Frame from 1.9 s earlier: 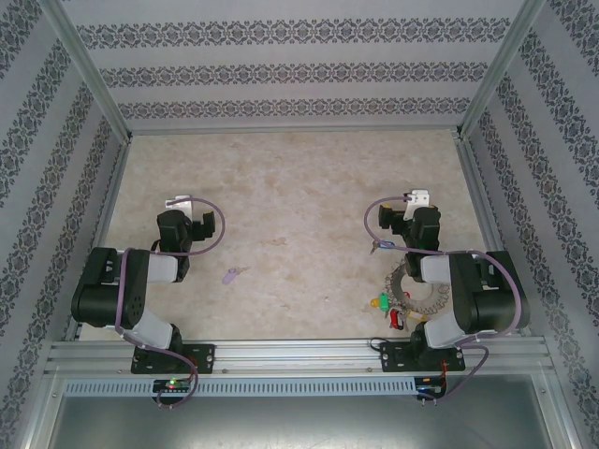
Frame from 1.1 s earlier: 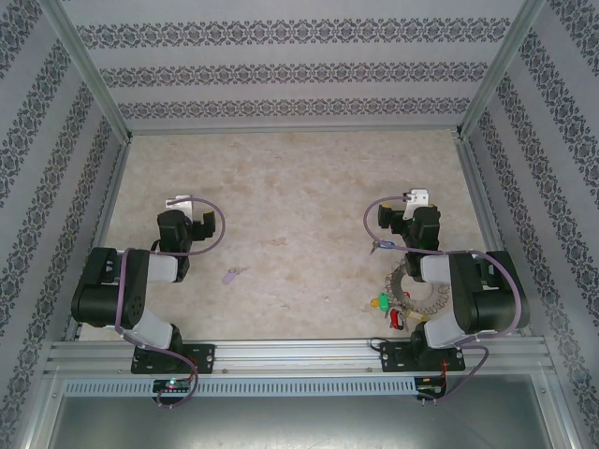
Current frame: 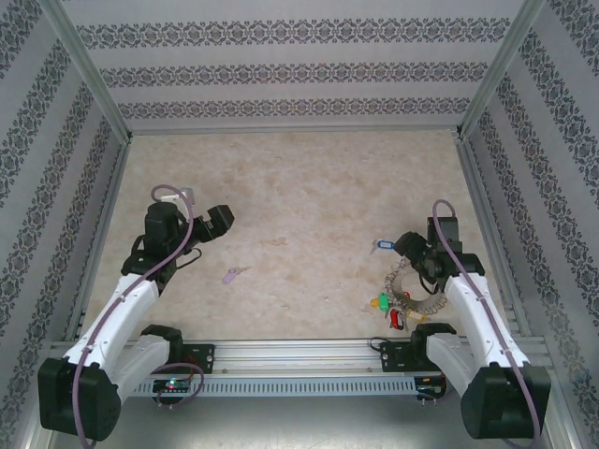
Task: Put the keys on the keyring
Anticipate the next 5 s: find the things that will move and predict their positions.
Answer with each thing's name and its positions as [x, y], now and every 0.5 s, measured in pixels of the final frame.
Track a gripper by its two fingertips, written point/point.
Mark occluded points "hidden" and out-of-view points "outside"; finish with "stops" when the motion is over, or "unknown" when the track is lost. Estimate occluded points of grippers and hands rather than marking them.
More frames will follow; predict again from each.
metal keyring disc with tagged keys: [417, 286] [417, 286] [412, 285] [403, 284] [393, 284] [368, 284] [343, 284] [342, 284] [342, 284] [340, 284] [332, 286]
robot's left gripper: [205, 220]/[230, 211] [215, 225]/[240, 218] [214, 225]/[240, 218] [213, 226]/[239, 219] [214, 227]/[240, 219] [214, 228]/[240, 221] [243, 240]/[264, 236] [293, 261]/[313, 261] [308, 270]/[324, 271] [314, 270]/[327, 271] [313, 268]/[325, 269]
robot's right gripper: [402, 246]/[422, 264] [386, 263]/[407, 280] [361, 271]/[383, 284] [374, 258]/[395, 273] [360, 274]/[382, 286] [317, 273]/[337, 285] [345, 254]/[361, 266] [359, 275]/[376, 283] [359, 281]/[372, 288] [354, 281]/[366, 286] [347, 281]/[354, 285]

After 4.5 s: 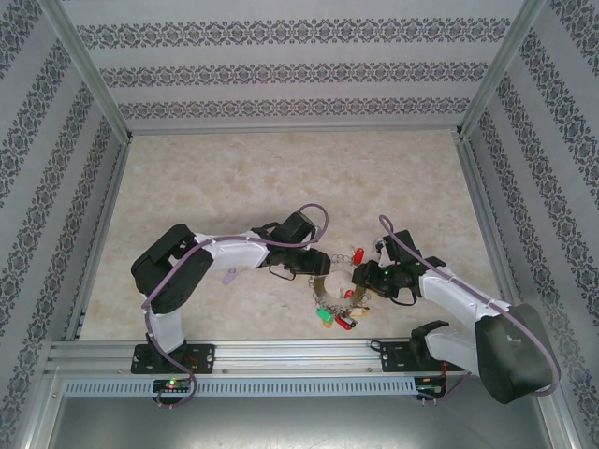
metal keyring disc with tagged keys: [340, 284] [332, 286] [330, 267] [328, 247] [324, 221] [322, 200] [320, 192] [314, 180] stops
robot's left gripper: [314, 270]/[327, 271] [313, 268]/[325, 268] [309, 254]/[323, 255] [275, 237]/[301, 233] [283, 210]/[299, 203] [301, 196]/[308, 193] [301, 184]/[303, 184] [293, 172]/[294, 172] stops
robot's right gripper: [354, 281]/[365, 286] [347, 281]/[354, 285] [347, 275]/[349, 276] [349, 244]/[350, 245] [349, 209]/[350, 210] [345, 203]/[345, 204] [346, 195]/[350, 199] [362, 205]/[370, 202] [322, 242]/[324, 238] [319, 227]/[323, 221] [323, 226]/[327, 221]

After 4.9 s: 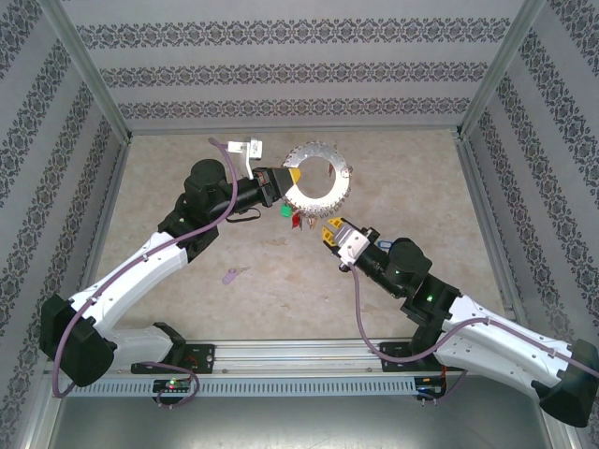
metal keyring disc with tagged keys: [316, 180] [316, 180] [316, 180] [316, 180] [316, 180] [315, 179] [312, 178] [305, 195] [304, 214] [304, 232] [303, 250]
robot's left gripper: [296, 171]/[298, 172] [297, 172]/[298, 172] [297, 172]/[298, 172] [296, 172]/[298, 172] [296, 171]/[298, 171] [296, 171]/[298, 171] [293, 171]/[294, 171] [284, 186]/[288, 184] [275, 223]/[284, 218] [264, 231]/[278, 226] [233, 227]/[252, 223]
robot's right gripper: [323, 227]/[328, 221] [320, 223]/[325, 217] [320, 219]/[327, 212] [318, 219]/[327, 210] [320, 217]/[325, 212] [320, 213]/[324, 210] [322, 212]/[322, 211] [322, 220]/[322, 220] [325, 226]/[325, 226] [327, 228]/[327, 228] [311, 244]/[312, 244]

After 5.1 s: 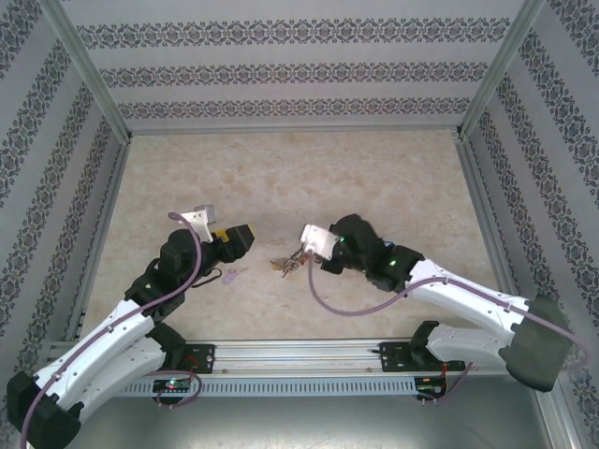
robot's left gripper: [232, 230]/[251, 227] [243, 229]/[263, 236] [275, 230]/[284, 242] [290, 235]/[295, 251] [301, 242]/[303, 256] [303, 247]/[305, 256] [306, 250]/[306, 250] [304, 249]/[304, 249] [306, 247]/[306, 247] stops
robot's right gripper: [313, 243]/[313, 243] [307, 257]/[308, 257] [312, 255]/[312, 255] [310, 246]/[310, 245] [308, 250]/[308, 249] [307, 251]/[307, 250] [308, 251]/[308, 251] [308, 250]/[308, 247] [312, 250]/[312, 245] stops

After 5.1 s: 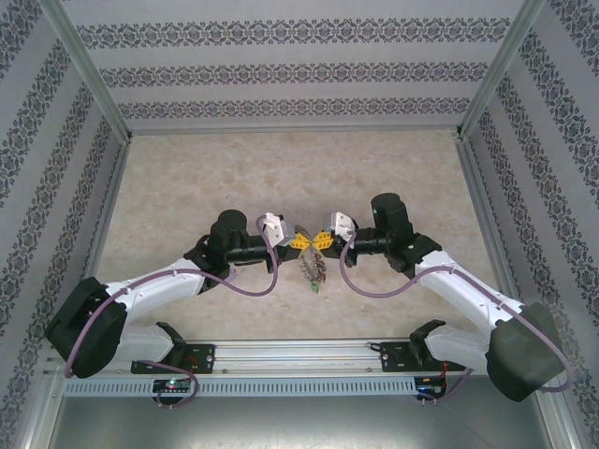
robot's right gripper: [313, 245]/[313, 243] [314, 244]/[314, 244] [314, 245]/[314, 244] [313, 245]/[313, 245] [313, 246]/[313, 245] [313, 246]/[313, 245] [319, 239]/[320, 233] [384, 207]/[392, 209] [385, 235]/[394, 238] [379, 237]/[387, 240] [379, 239]/[383, 241]

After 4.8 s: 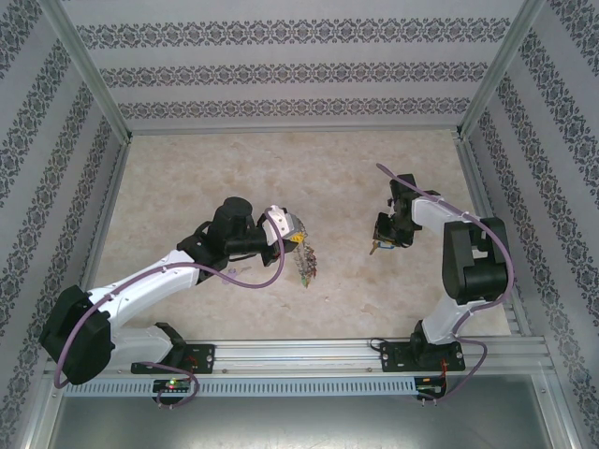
robot's right gripper: [379, 239]/[386, 241] [377, 238]/[381, 239] [379, 239]/[381, 239] [377, 239]/[381, 240] [377, 240]/[381, 240] [377, 239]/[379, 240] [376, 239]/[379, 240] [377, 238]/[377, 238] [377, 214]/[378, 214] [354, 217]/[354, 217] [336, 236]/[337, 235]

